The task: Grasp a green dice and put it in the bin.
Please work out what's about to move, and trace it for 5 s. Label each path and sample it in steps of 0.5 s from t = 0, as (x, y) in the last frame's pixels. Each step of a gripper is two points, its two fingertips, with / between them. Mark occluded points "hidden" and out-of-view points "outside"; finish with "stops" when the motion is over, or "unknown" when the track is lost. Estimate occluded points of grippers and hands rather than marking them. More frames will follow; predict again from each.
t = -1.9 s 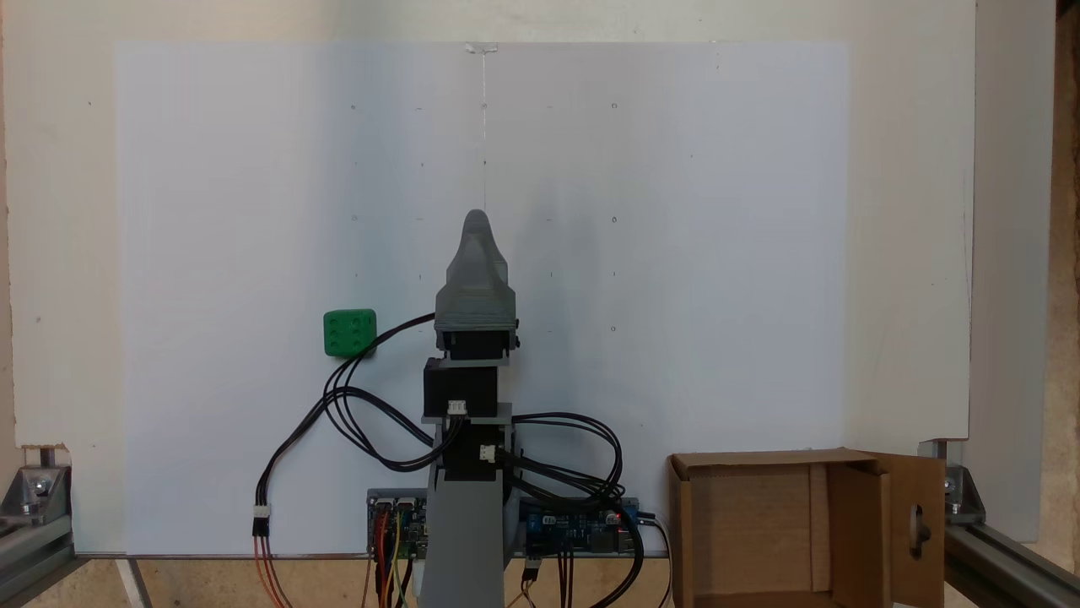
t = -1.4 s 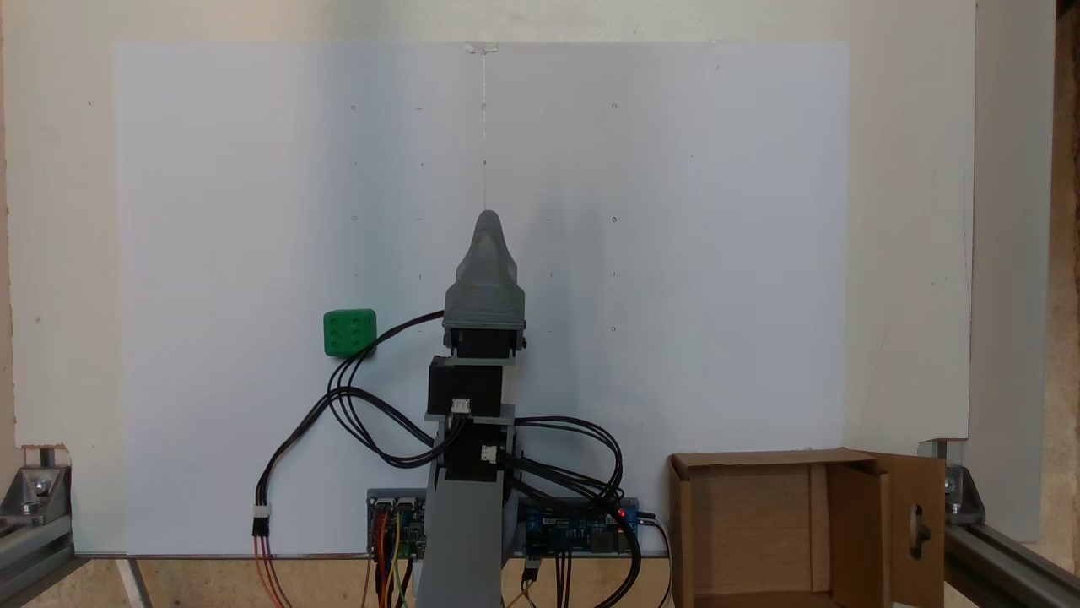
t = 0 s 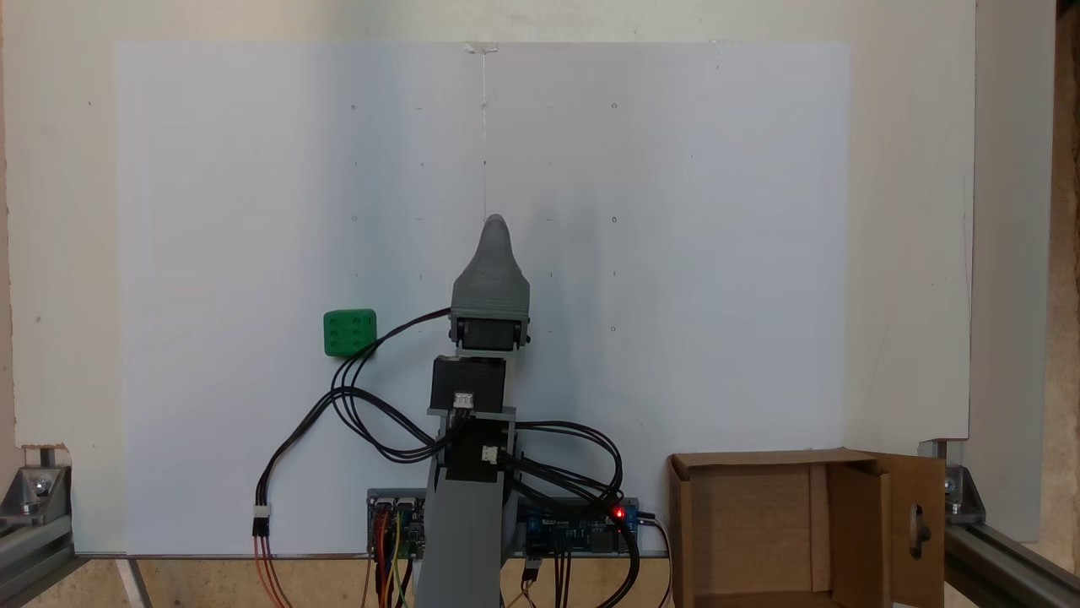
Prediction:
grey robot gripper: (496, 215)/(496, 221) (479, 184)/(480, 195) (418, 206)/(420, 221) (434, 312)/(433, 336) (394, 301)/(394, 335) (362, 291)/(361, 339) (344, 284)/(336, 350) stops

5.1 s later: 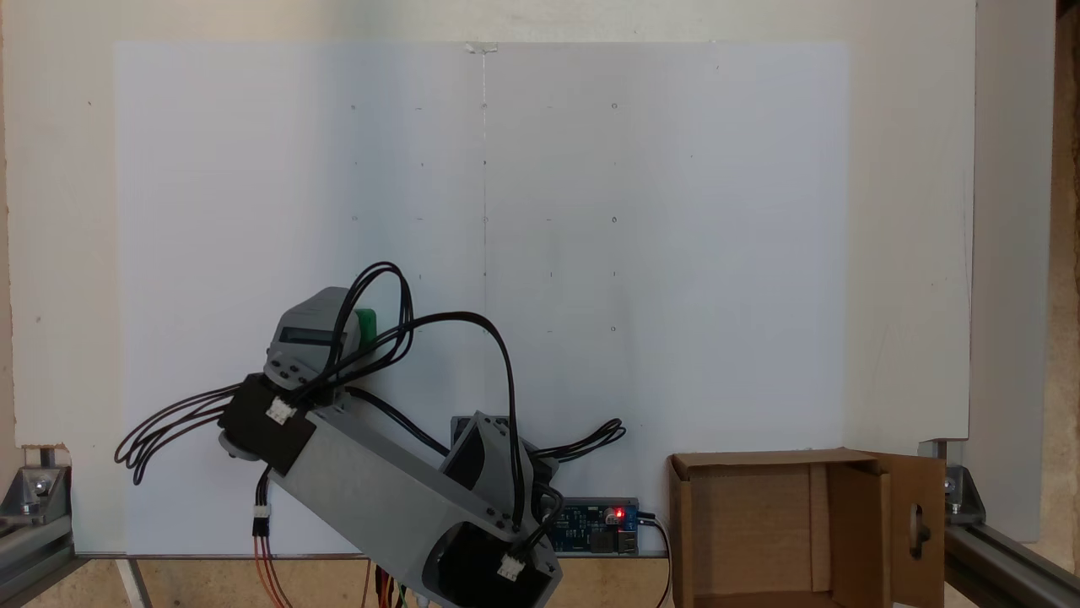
grey robot gripper: (339, 289)/(334, 356) (336, 284)/(336, 355) (343, 282)/(337, 355) (345, 282)/(337, 355) (348, 282)/(337, 356) (361, 287)/(346, 358) (356, 287)/(344, 358) (356, 289)/(346, 360) (356, 321)/(345, 364) (348, 325)/(336, 367) (360, 289)/(345, 332)

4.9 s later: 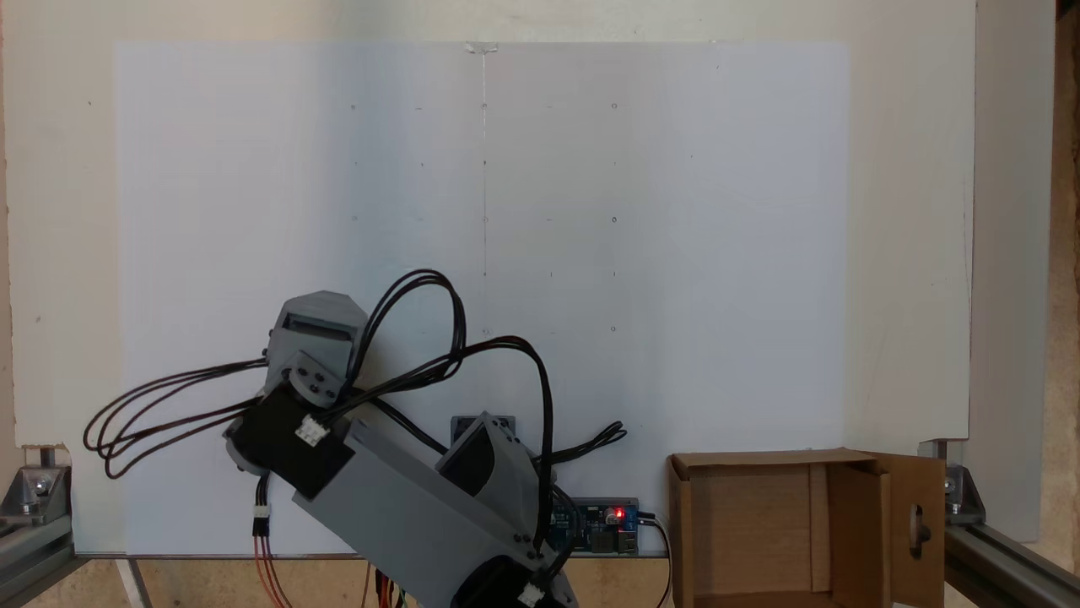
green dice: hidden hidden (673, 250) (756, 405) (774, 523) (775, 545) (777, 549) stops
grey robot gripper: (337, 314)/(324, 358) (452, 191)/(430, 230) (653, 230)/(617, 261) (780, 412)/(733, 418) (802, 537)/(750, 530) (740, 436)/(700, 435) (663, 285)/(639, 293) (586, 133)/(578, 150) (459, 132)/(459, 147) (474, 181)/(474, 191) (488, 186)/(488, 196)

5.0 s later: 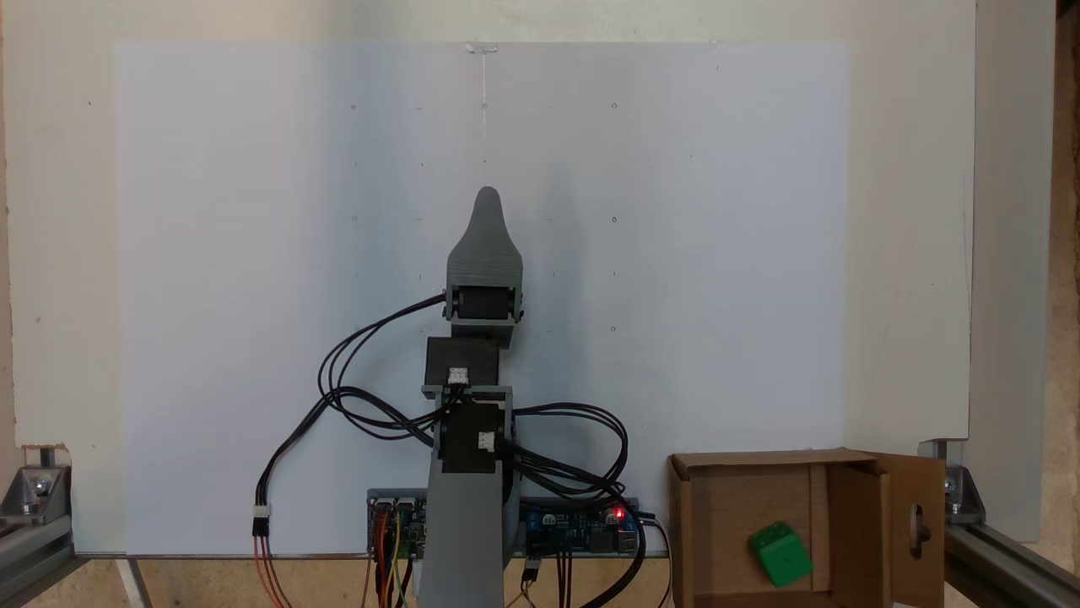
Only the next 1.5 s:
grey robot gripper: (488, 186)/(488, 196) (481, 201)/(481, 209) (478, 209)/(478, 216) (478, 209)/(478, 216)

